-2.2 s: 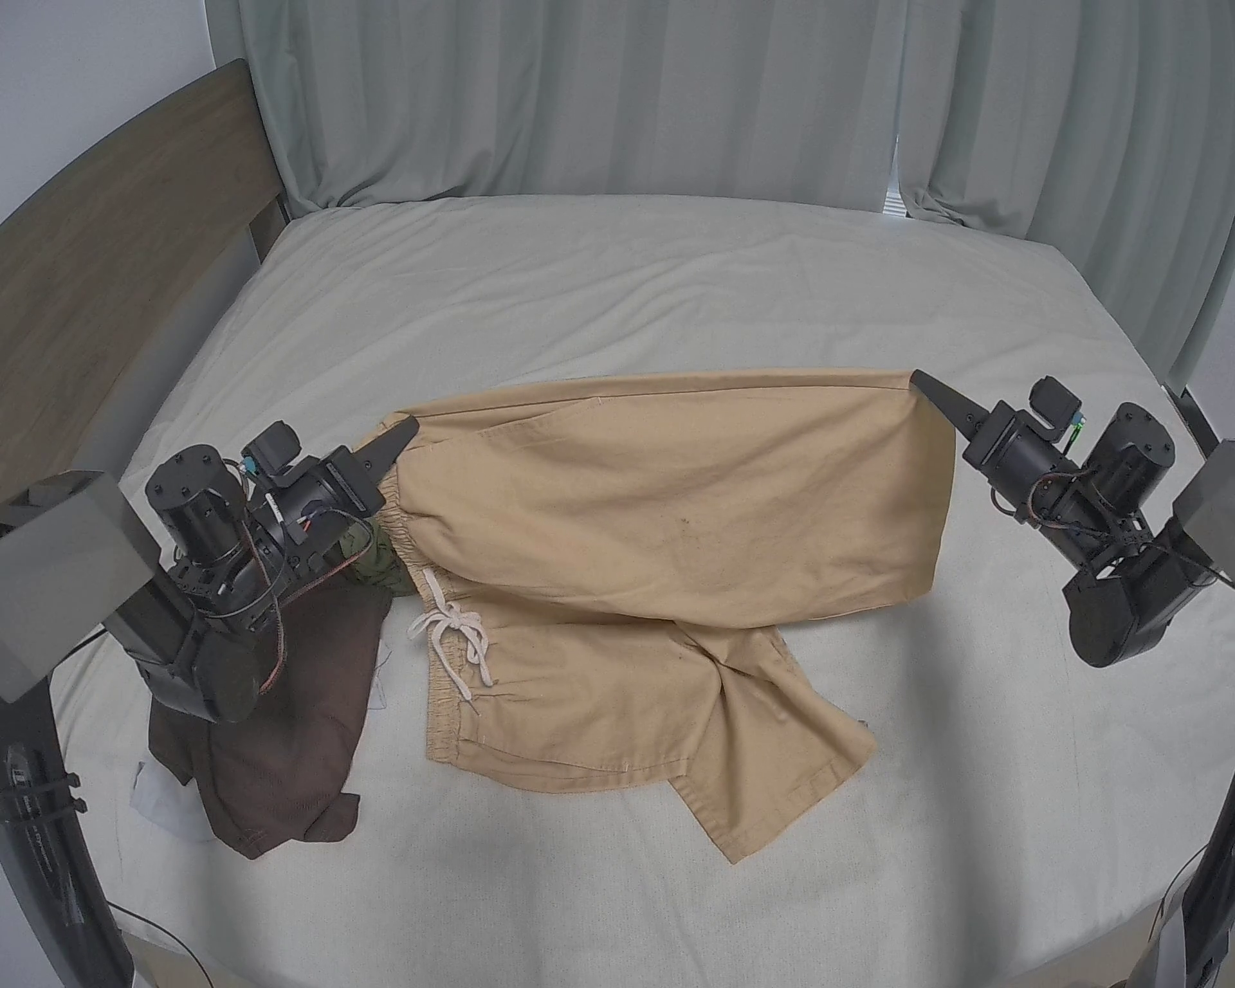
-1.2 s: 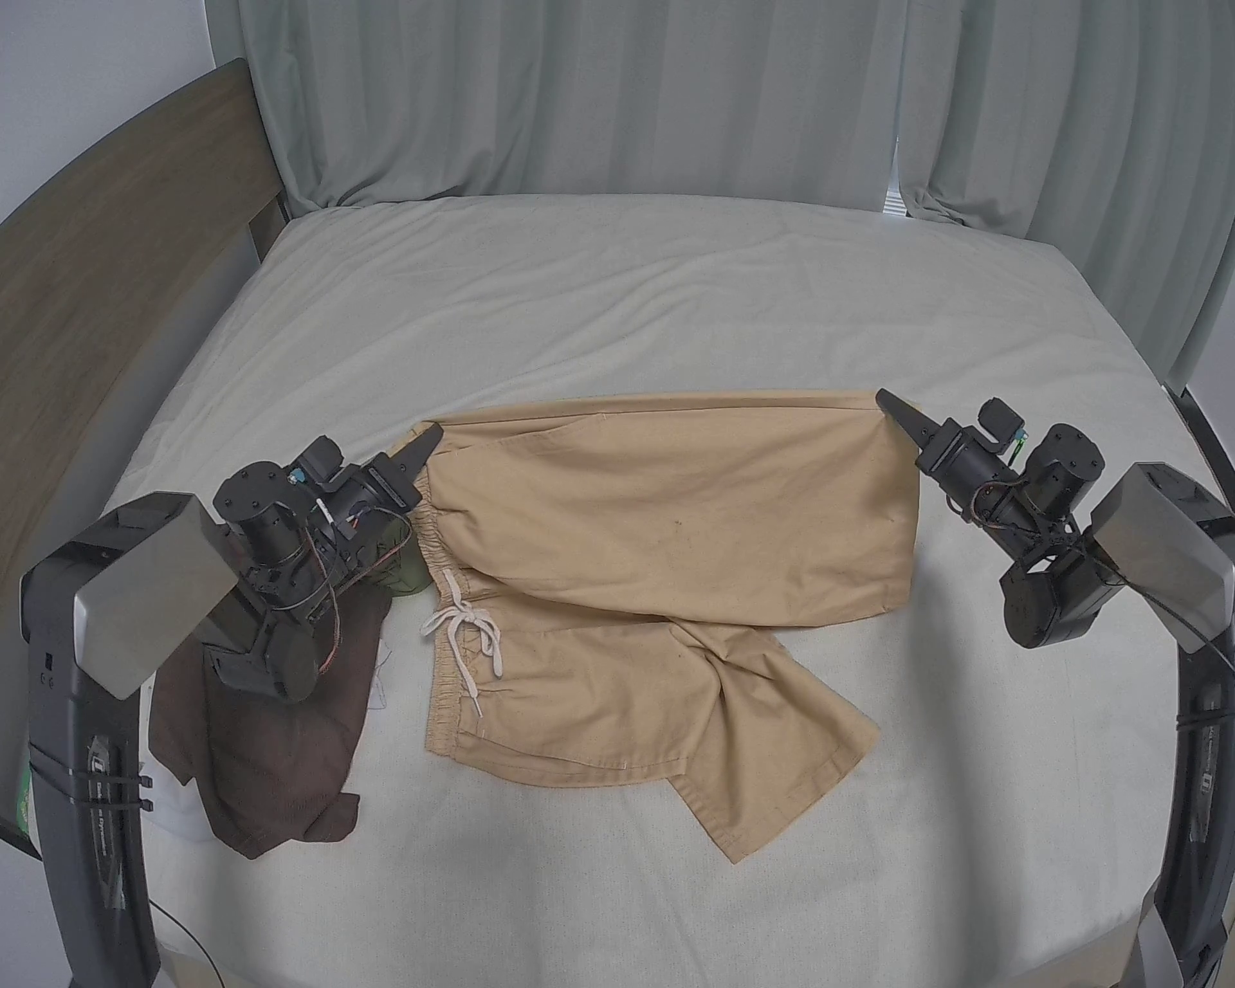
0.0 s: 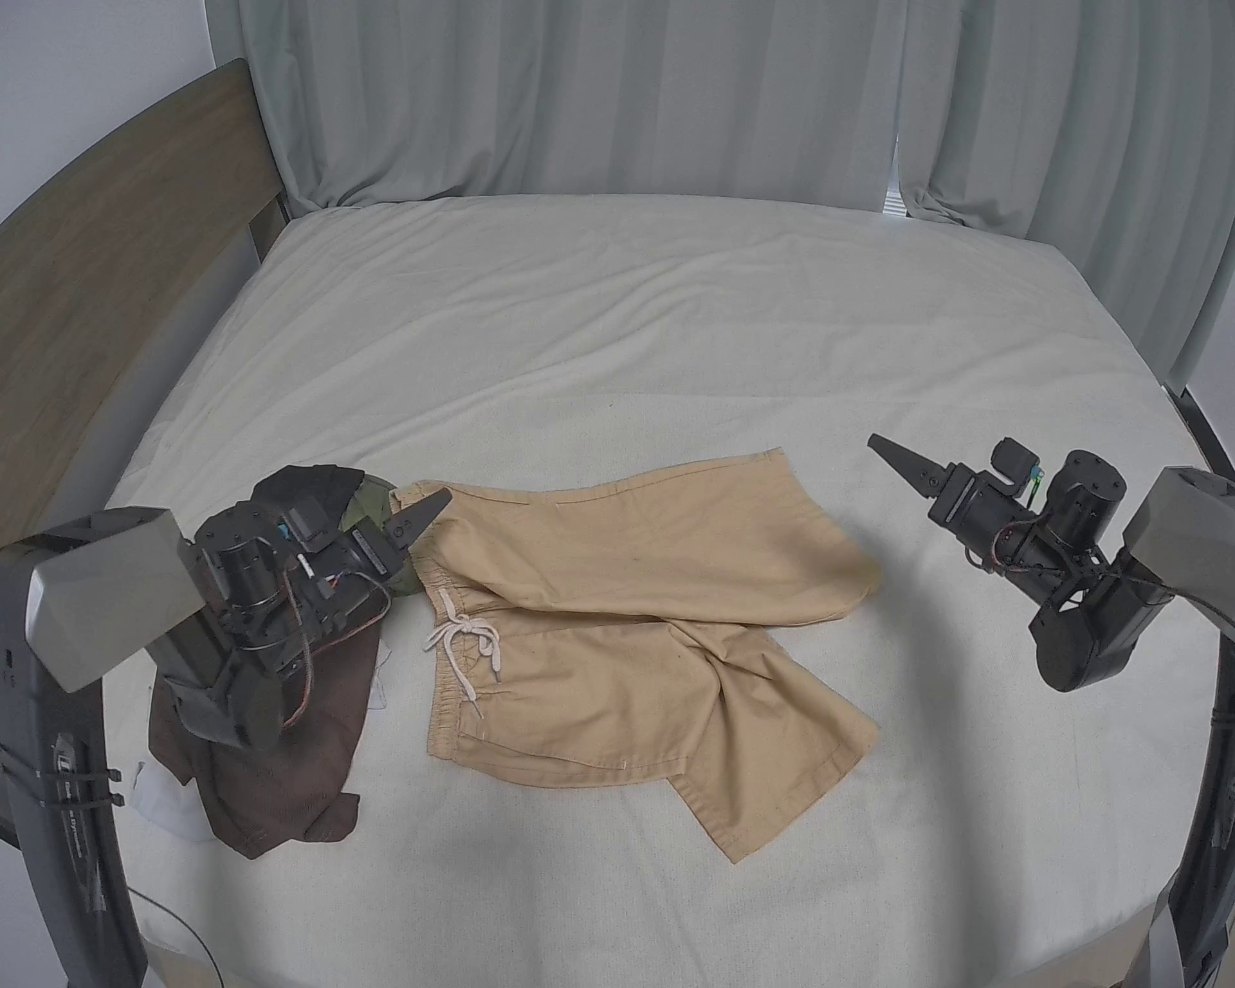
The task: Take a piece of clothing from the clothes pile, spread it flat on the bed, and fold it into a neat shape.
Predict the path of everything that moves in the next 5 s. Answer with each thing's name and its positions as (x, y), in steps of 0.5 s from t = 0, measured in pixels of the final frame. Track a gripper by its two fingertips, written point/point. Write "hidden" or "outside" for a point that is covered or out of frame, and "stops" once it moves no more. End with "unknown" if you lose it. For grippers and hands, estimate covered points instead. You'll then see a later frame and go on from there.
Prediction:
robot's left gripper: (398, 525)/(443, 495) (367, 560)/(412, 538) (373, 578)/(423, 568) (374, 582)/(426, 575) stops
robot's right gripper: (877, 438)/(909, 457) (887, 552)/(926, 561) (887, 642)/(930, 644) (865, 718)/(910, 718) (834, 757)/(884, 753) (809, 751)/(862, 749) (793, 722)/(845, 728) (809, 666)/(859, 679) (818, 676)/(868, 689) (821, 683)/(869, 705) (850, 690)/(855, 693)

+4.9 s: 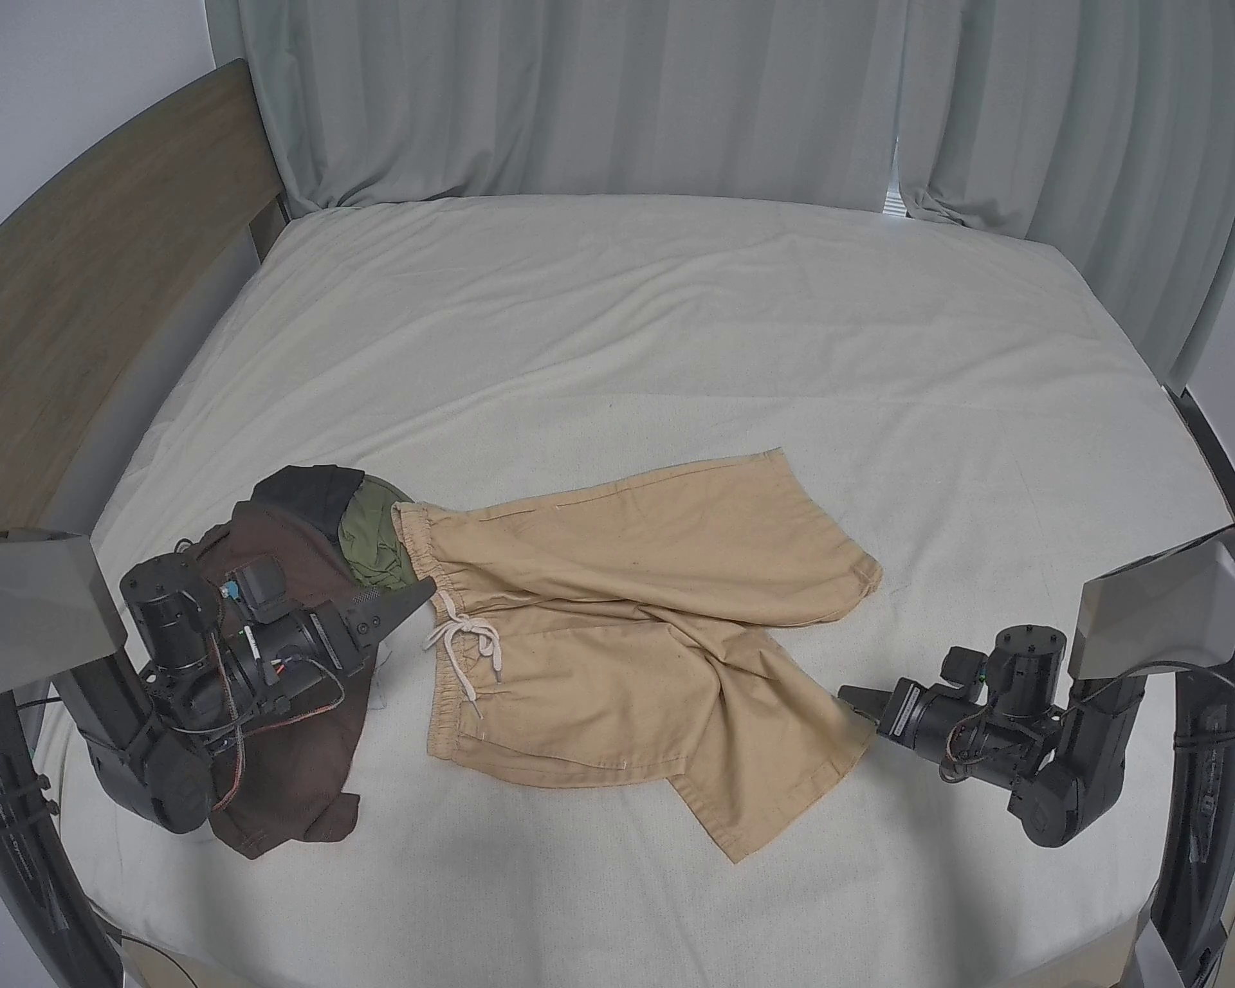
robot's left gripper: (376, 589)/(429, 583) (376, 589)/(429, 584) (376, 586)/(428, 581) (375, 587)/(428, 581) (375, 589)/(428, 583) (381, 607)/(432, 604) (384, 696)/(434, 716) (402, 728)/(452, 741) (425, 739)/(477, 744) (447, 740)/(480, 741) (459, 741)/(463, 741)
robot's right gripper: (843, 685)/(860, 694) (856, 685)/(858, 686) (882, 622)/(884, 623) (886, 582)/(888, 583) (882, 556)/(883, 557) (864, 549)/(907, 572) (835, 625)/(889, 623) (836, 620)/(890, 617) (837, 617)/(891, 615) (839, 620)/(892, 617) (862, 706)/(917, 695)

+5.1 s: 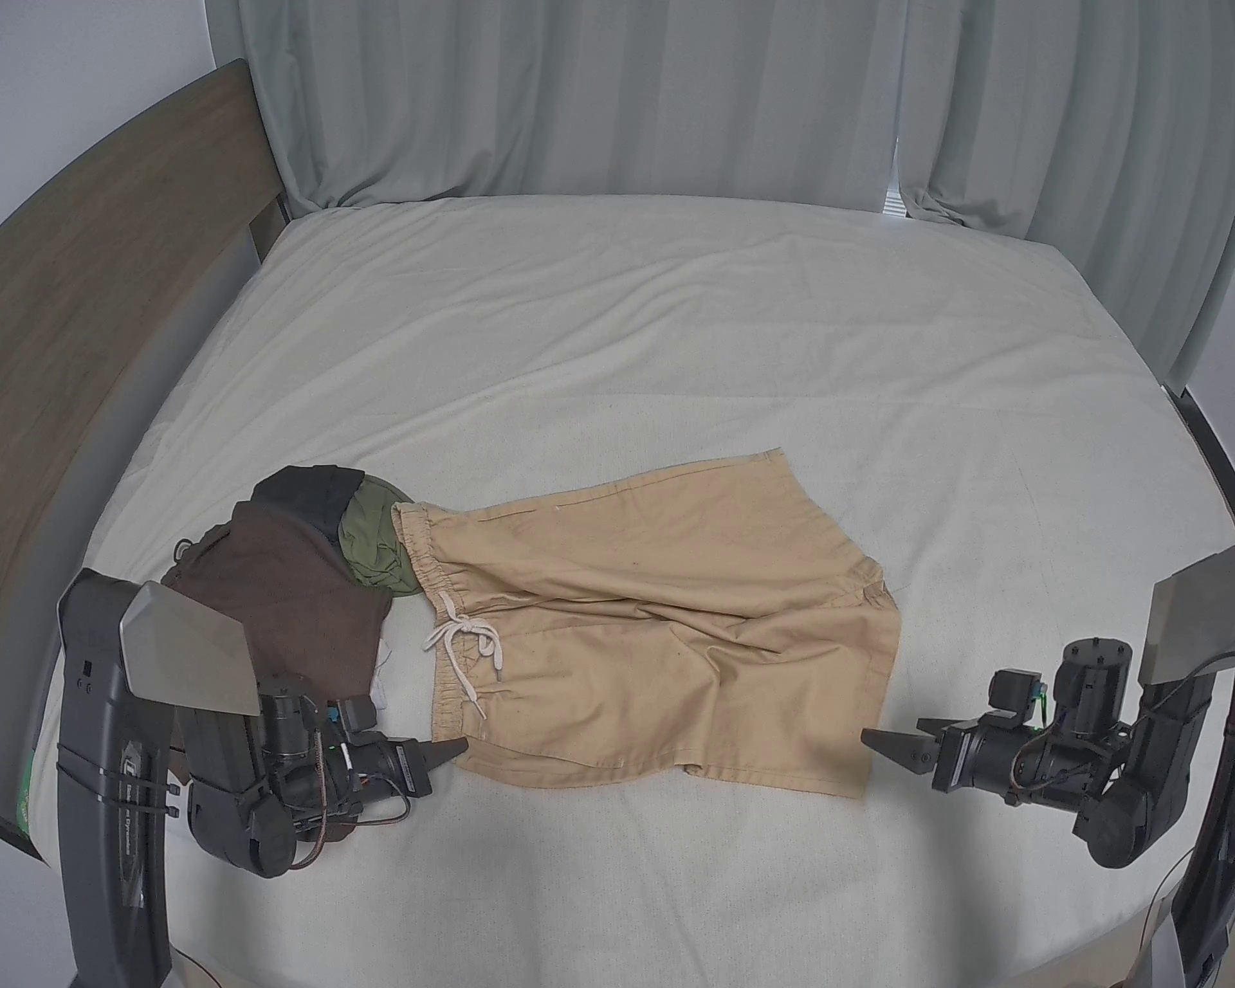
tan drawstring shorts: (658, 625) (658, 625) (658, 625) (658, 625) (658, 625) (658, 625) (654, 636) (648, 653) (644, 666) stops
robot's left gripper: (458, 740)/(463, 741) (457, 740)/(461, 740) (457, 740)/(461, 740) (456, 736)/(460, 736) (456, 736)/(460, 736) (456, 735)/(460, 735) (447, 736)/(451, 736) (418, 765)/(423, 766) (402, 804)/(407, 805) stops
robot's right gripper: (867, 727)/(921, 716) (853, 790)/(907, 782) (834, 784)/(885, 785) (811, 775)/(860, 782) (802, 776)/(849, 785) (832, 779)/(835, 779) (842, 777)/(845, 777) (860, 798)/(863, 797) (873, 822)/(876, 822) (880, 821)/(884, 820) (883, 809)/(886, 809)

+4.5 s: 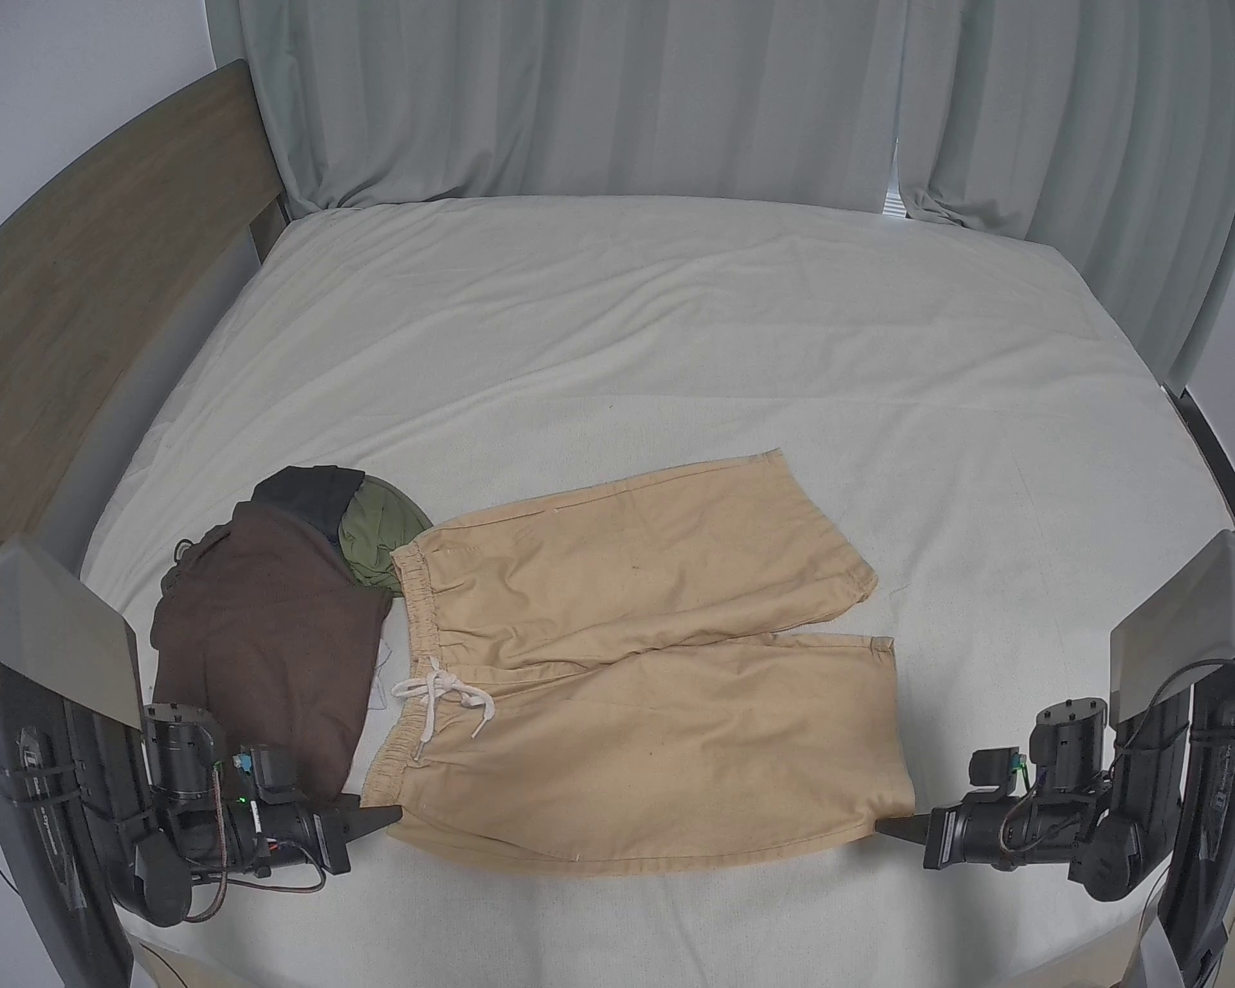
tan drawstring shorts: (643, 672) (643, 670) (643, 652) (643, 635) (639, 623) (640, 604) (642, 585) (643, 571) stops
robot's left gripper: (392, 808)/(396, 810) (396, 807)/(400, 809) (391, 745)/(395, 746) (389, 713)/(393, 714) (388, 702)/(392, 703) (381, 671)/(385, 671) (379, 651)/(384, 651) (376, 626)/(380, 625) (378, 612)/(382, 611) (389, 585)/(393, 584) (399, 565)/(403, 563)
robot's right gripper: (880, 821)/(884, 820) (883, 809)/(886, 809) (889, 755)/(892, 755) (892, 702)/(894, 701) (893, 666)/(896, 666) (894, 615)/(897, 615) (891, 536)/(893, 536) (881, 485)/(884, 487) (867, 447)/(869, 448) (846, 425)/(848, 427) (831, 439)/(833, 441)

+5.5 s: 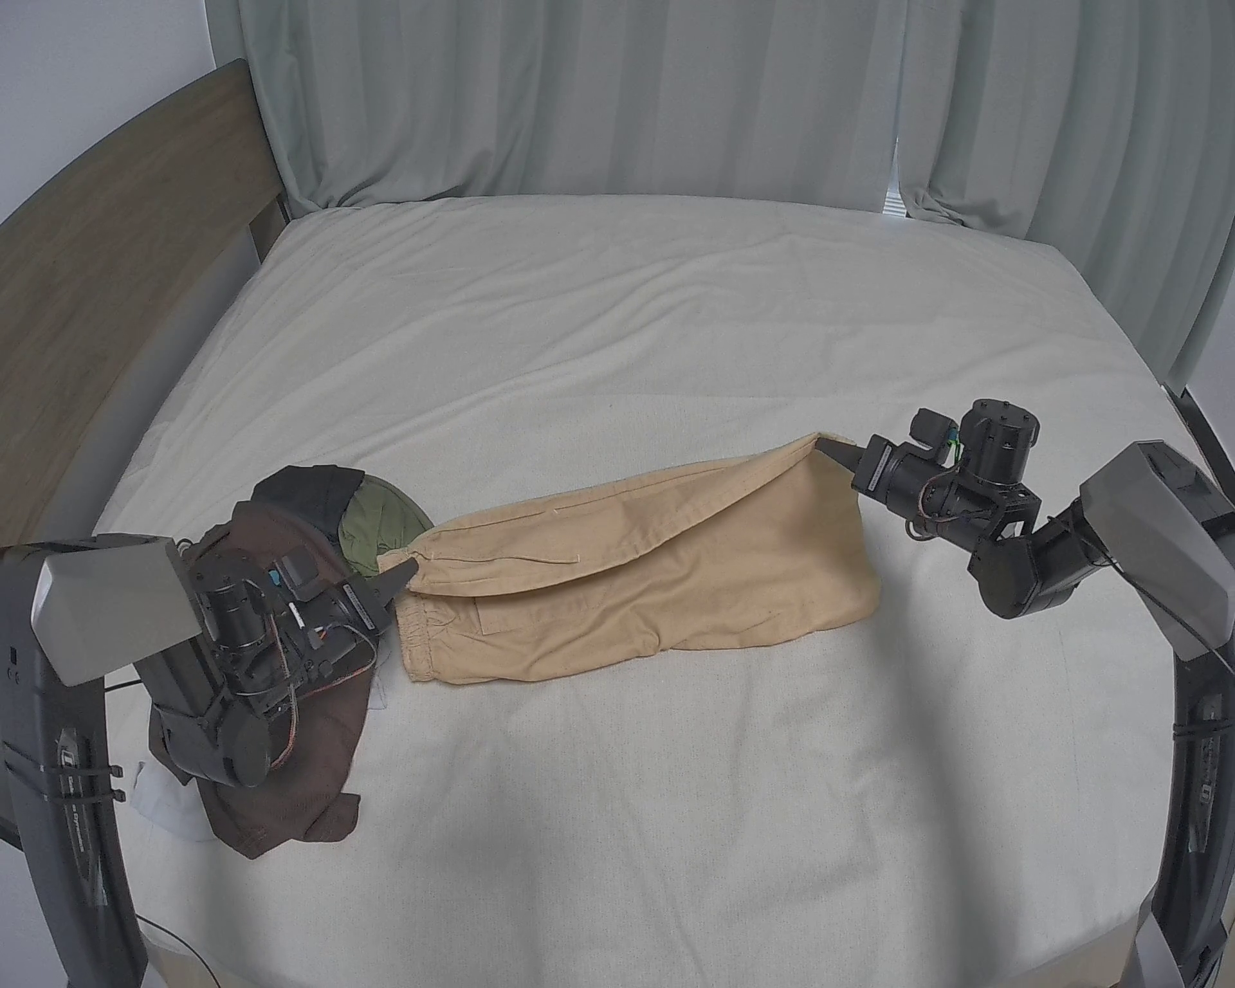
robot's left gripper: (405, 566)/(411, 563) (367, 558)/(413, 531) (362, 563)/(408, 535) (349, 560)/(401, 548) (334, 552)/(400, 572) (331, 536)/(399, 579) stops
robot's right gripper: (822, 440)/(824, 441) (791, 418)/(835, 440) (801, 422)/(847, 449) (811, 480)/(854, 507) (792, 559)/(838, 581) (770, 611)/(818, 630) (751, 635)/(798, 656) (745, 613)/(788, 639) (719, 600)/(764, 628) (704, 589)/(748, 620) (719, 608)/(732, 617)

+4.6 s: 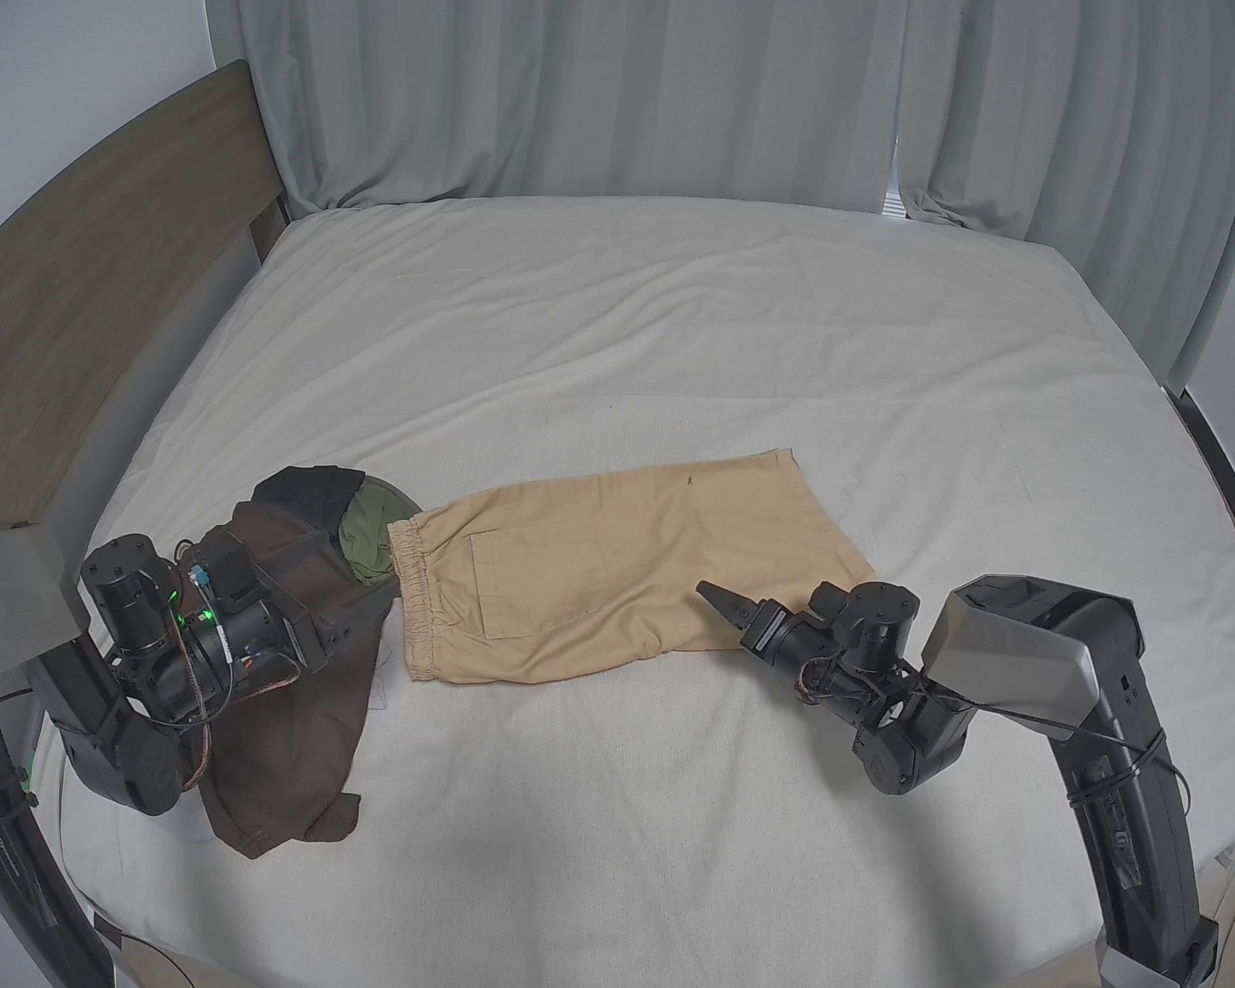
tan drawstring shorts: (635, 569) (637, 571) (643, 577) (659, 602) (683, 639) (693, 655) stops
robot's left gripper: (324, 535)/(392, 579) (326, 537)/(393, 581) (330, 547)/(397, 589) (333, 559)/(399, 598) (340, 571)/(403, 607) (347, 578)/(408, 613) (362, 585)/(416, 616) (363, 588)/(416, 619) (369, 597)/(421, 628) (386, 625)/(437, 652) (406, 667)/(451, 671)
robot's right gripper: (704, 590)/(747, 620) (724, 612)/(727, 614) (734, 610)/(736, 612) (756, 635)/(759, 637) (796, 703)/(800, 704) (799, 717)/(805, 718) (761, 771)/(823, 779) (730, 785)/(795, 780) (723, 725)/(777, 717) (765, 668)/(803, 668) (776, 659)/(814, 660)

